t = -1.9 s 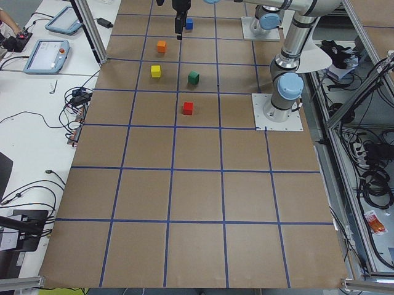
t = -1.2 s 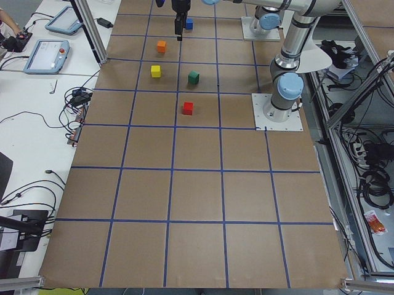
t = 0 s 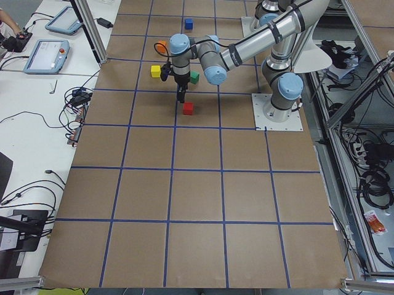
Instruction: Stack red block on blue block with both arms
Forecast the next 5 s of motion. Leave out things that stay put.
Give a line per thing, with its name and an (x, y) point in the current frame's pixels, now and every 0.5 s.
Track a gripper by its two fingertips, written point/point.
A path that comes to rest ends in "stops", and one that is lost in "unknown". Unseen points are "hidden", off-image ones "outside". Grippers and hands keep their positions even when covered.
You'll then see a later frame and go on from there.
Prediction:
red block: (188, 108) (188, 108) (185, 105) (182, 101) (175, 66) (174, 57) (175, 57) stops
robot's left gripper: (182, 101)/(186, 88) (187, 110)/(190, 97) (185, 114)/(188, 105) (178, 103)/(180, 96) (172, 74)/(174, 67) (173, 60)/(175, 54) (172, 61)/(174, 55) (175, 62)/(177, 57) (174, 60)/(176, 50) (171, 57)/(174, 46) (178, 55)/(182, 43)
robot's right gripper: outside outside outside outside outside outside outside outside (188, 4)/outside (181, 9)/(183, 2) (175, 23)/(177, 16)

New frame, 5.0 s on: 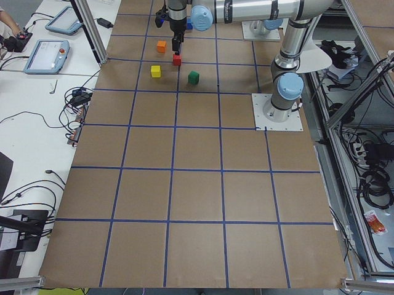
red block: (177, 60) (177, 60) (177, 60) (177, 60) (177, 60) (177, 60) (177, 60) (175, 45) (174, 31) hidden hidden
robot's left gripper: (178, 55)/(183, 42) (179, 49)/(183, 37) (178, 46)/(182, 33) (180, 45)/(184, 33) (181, 45)/(185, 32) (183, 44)/(187, 31) (184, 44)/(188, 32) (183, 44)/(187, 32) stops
robot's right gripper: (175, 25)/(176, 18) (174, 39)/(175, 32) (176, 51)/(177, 43) (177, 56)/(178, 48) (177, 60)/(178, 52) (178, 61)/(179, 54) (179, 62)/(179, 56) (177, 57)/(178, 52) (175, 35)/(176, 30) (177, 20)/(178, 15) (184, 13)/(184, 10)

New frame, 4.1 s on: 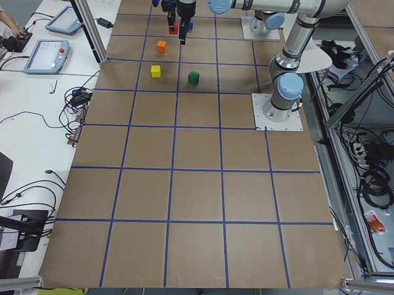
red block: (174, 28) hidden hidden hidden hidden (188, 17) stops
robot's right gripper: (175, 31)/(176, 27) (179, 18)/(179, 14) (185, 13)/(185, 9) (187, 15)/(186, 11) (188, 17)/(187, 13) (190, 18)/(189, 14) stops

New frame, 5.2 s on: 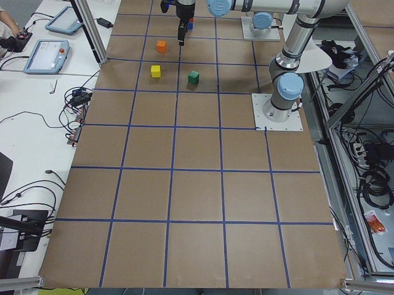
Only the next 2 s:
robot's right gripper: (192, 19)/(190, 14) (190, 15)/(188, 9) (185, 1)/outside outside outside

